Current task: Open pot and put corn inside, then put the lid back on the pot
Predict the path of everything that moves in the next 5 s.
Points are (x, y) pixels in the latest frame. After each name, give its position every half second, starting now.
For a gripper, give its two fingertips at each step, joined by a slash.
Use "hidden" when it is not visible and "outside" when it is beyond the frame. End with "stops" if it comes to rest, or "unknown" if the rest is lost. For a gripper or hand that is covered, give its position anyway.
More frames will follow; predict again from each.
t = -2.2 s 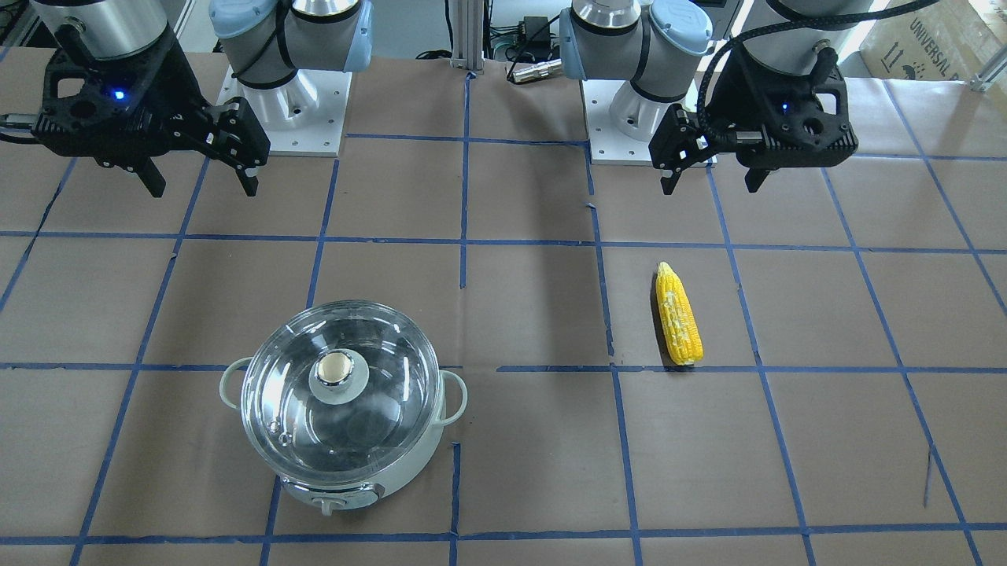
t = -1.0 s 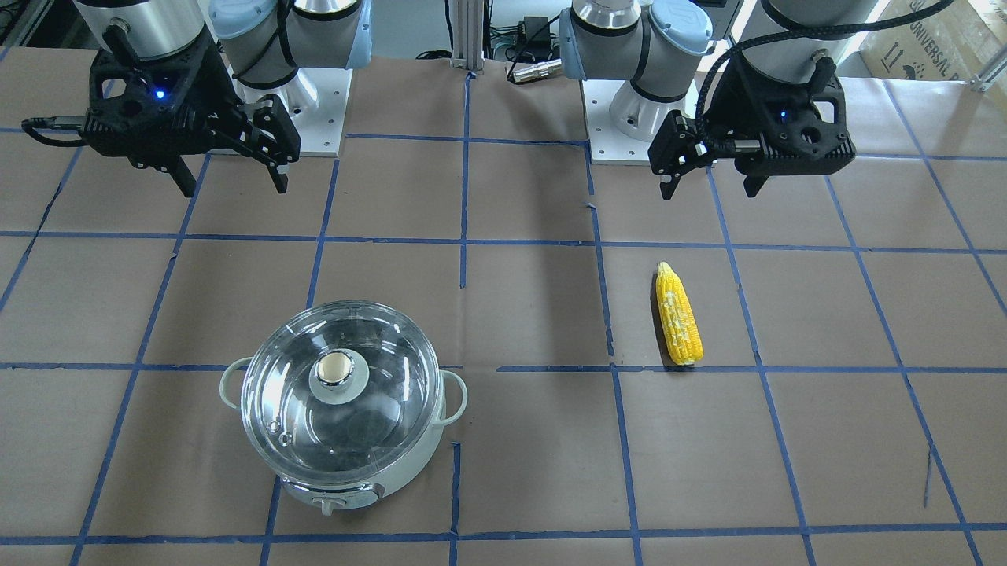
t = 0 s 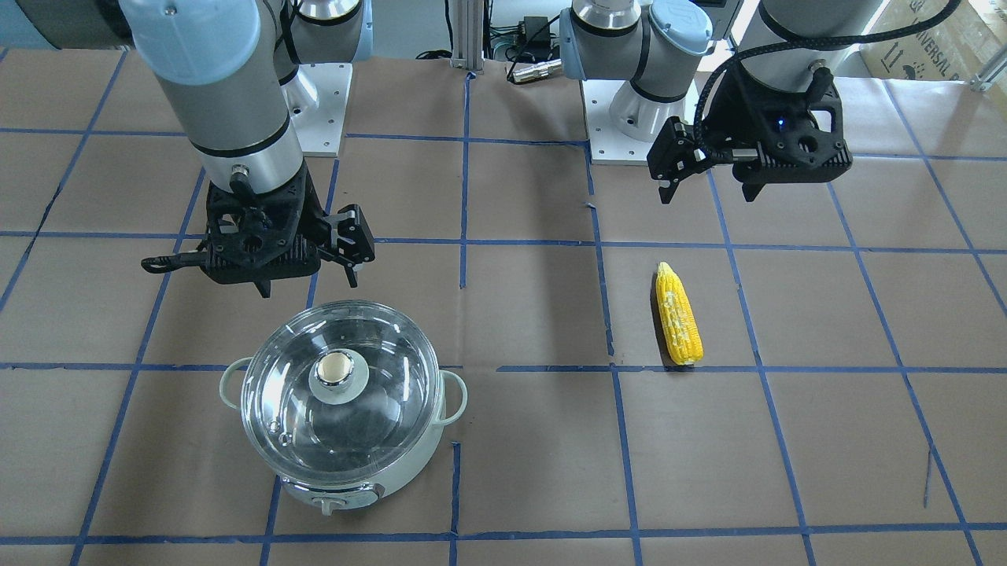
robot's left gripper: (743, 197)/(666, 199) (743, 198)/(666, 200) (742, 200)/(666, 203) (742, 202)/(666, 204) (741, 204)/(665, 206) (743, 209)/(666, 211) (743, 210)/(666, 212) (743, 210)/(666, 212) (743, 210)/(667, 212) (748, 212)/(672, 213) (751, 219)/(675, 219)
robot's right gripper: (351, 285)/(271, 295) (358, 323)/(280, 333) (359, 340)/(280, 350) (360, 355)/(282, 364) (364, 367)/(288, 376) (367, 369)/(293, 378) (363, 373)/(298, 380) (355, 375)/(308, 380) stops

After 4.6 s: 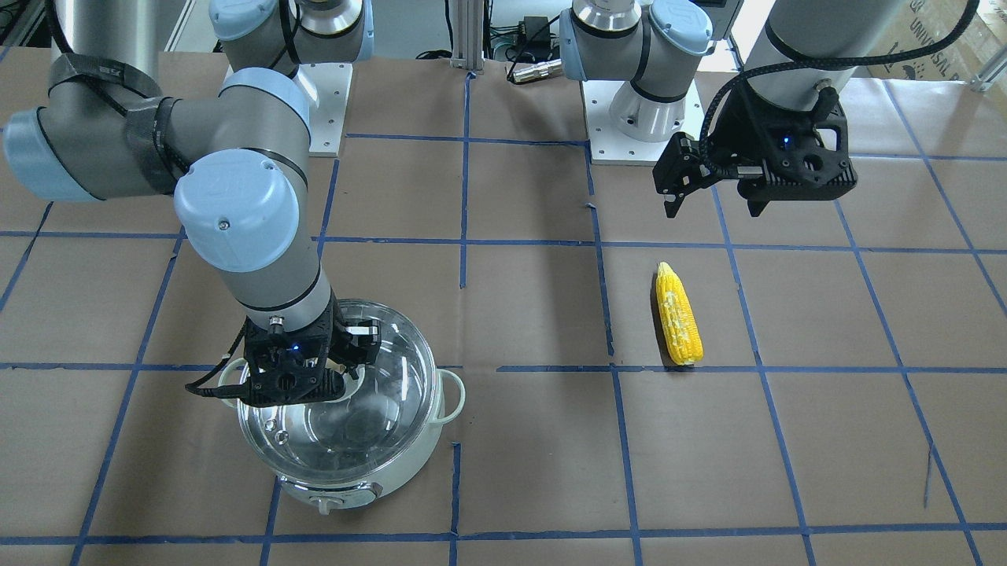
glass pot lid with knob: (338, 390) (332, 378) (324, 363) (306, 313) (281, 268) (265, 236) (268, 231) (272, 226) (258, 223) (242, 221) (227, 218)
yellow corn cob: (678, 314) (678, 314) (678, 314) (678, 314) (678, 314) (675, 315) (664, 316) (653, 317) (565, 338) (461, 363) (363, 387)
robot's left gripper: (749, 213)/(672, 214) (752, 219)/(675, 219) (787, 250)/(716, 245) (765, 293)/(704, 288) (721, 312)/(668, 309) (704, 324)/(656, 321) (688, 335)/(665, 334) (655, 337)/(631, 336) (573, 344)/(545, 342) (466, 365)/(434, 359) (384, 400)/(360, 395)
robot's right gripper: (353, 373)/(313, 378) (352, 370)/(311, 375) (342, 347)/(299, 352) (319, 270)/(273, 274) (289, 214)/(244, 216) (283, 209)/(239, 210) (287, 202)/(245, 204) (289, 202)/(246, 203) (274, 205)/(231, 206) (239, 207)/(195, 208) (239, 199)/(197, 200)

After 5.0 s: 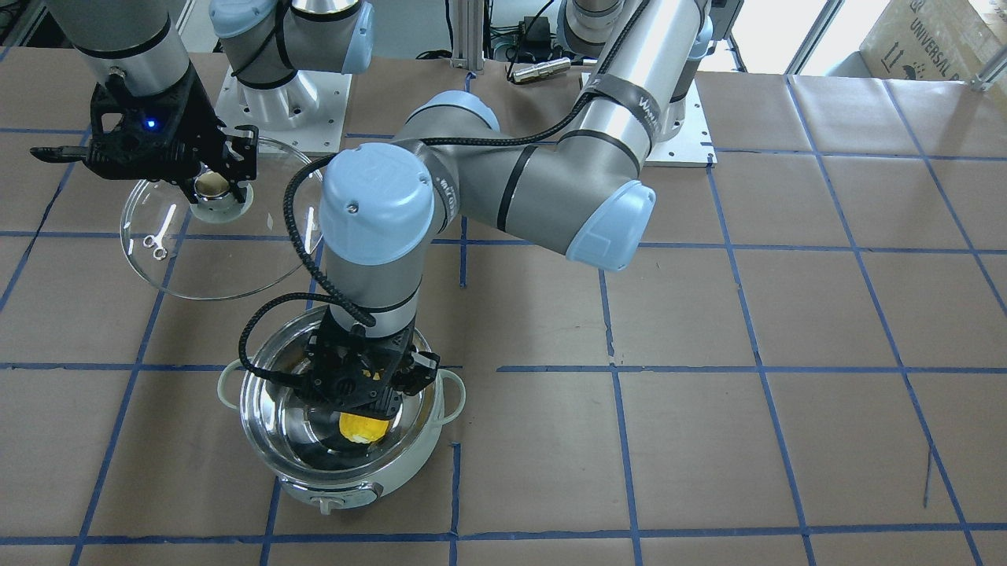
glass pot lid with knob: (227, 219) (226, 217) (226, 218) (230, 226) (275, 270) (307, 312) (319, 339) (330, 366) (333, 376) (336, 381) (337, 385)
yellow corn cob: (363, 387) (362, 397) (354, 404) (336, 405) stops
robot's left gripper: (387, 398)/(362, 393) (372, 413)/(351, 409) (397, 414)/(335, 401) (461, 410)/(389, 392) (613, 339)/(538, 329) (713, 251)/(636, 249) (740, 233)/(662, 233) (737, 241)/(660, 241) stops
robot's right gripper: (240, 199)/(198, 200) (237, 197)/(196, 198) (238, 196)/(197, 197) (242, 202)/(201, 202) (296, 241)/(252, 243) (334, 317)/(290, 321) (341, 350)/(299, 355) (349, 355)/(307, 360) (355, 360)/(314, 366) (355, 367)/(315, 373) (356, 373)/(316, 378)

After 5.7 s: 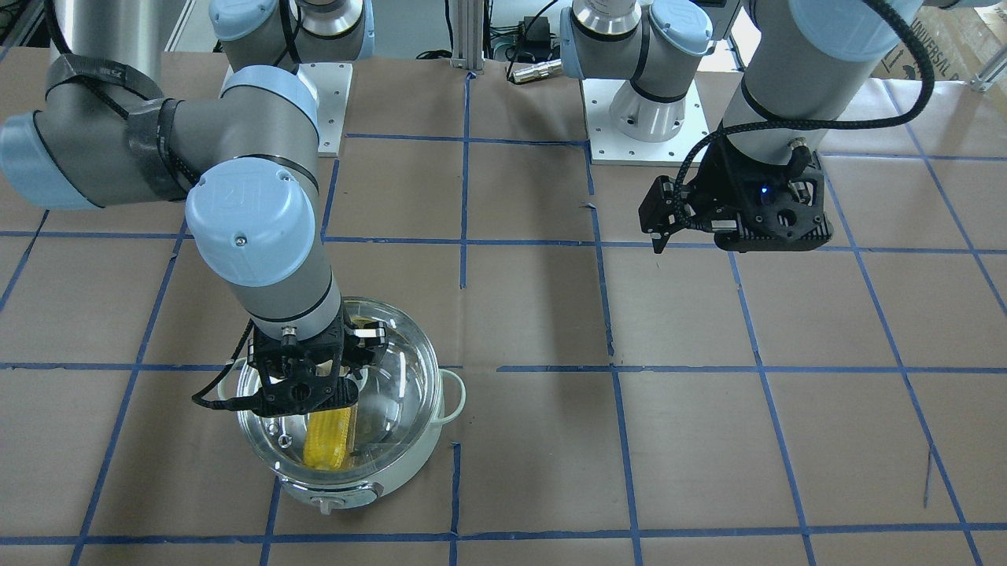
robot's left gripper: (736, 247)/(659, 248) (738, 247)/(660, 247) (738, 245)/(660, 245) (741, 244)/(662, 244) (740, 245)/(661, 246) (737, 247)/(658, 247) (736, 248)/(658, 248) (735, 247)/(657, 248) (716, 224)/(637, 223) (716, 208)/(638, 206) (717, 205)/(639, 203)
robot's right gripper: (356, 373)/(316, 378) (356, 370)/(316, 375) (357, 366)/(318, 372) (359, 367)/(310, 374) (366, 362)/(289, 372) (332, 275)/(246, 282) (309, 201)/(228, 203) (294, 197)/(212, 197) (283, 202)/(198, 202) (319, 251)/(231, 256) (355, 324)/(274, 334)

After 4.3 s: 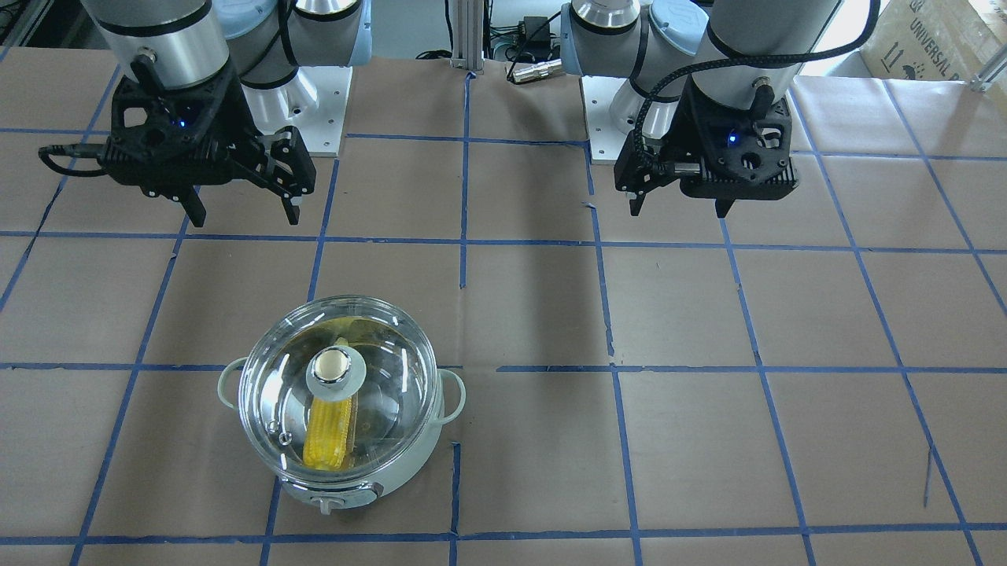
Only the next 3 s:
robot's right gripper: (294, 224)/(207, 226) (345, 292)/(260, 301) (361, 348)/(283, 358) (365, 363)/(290, 373) stops

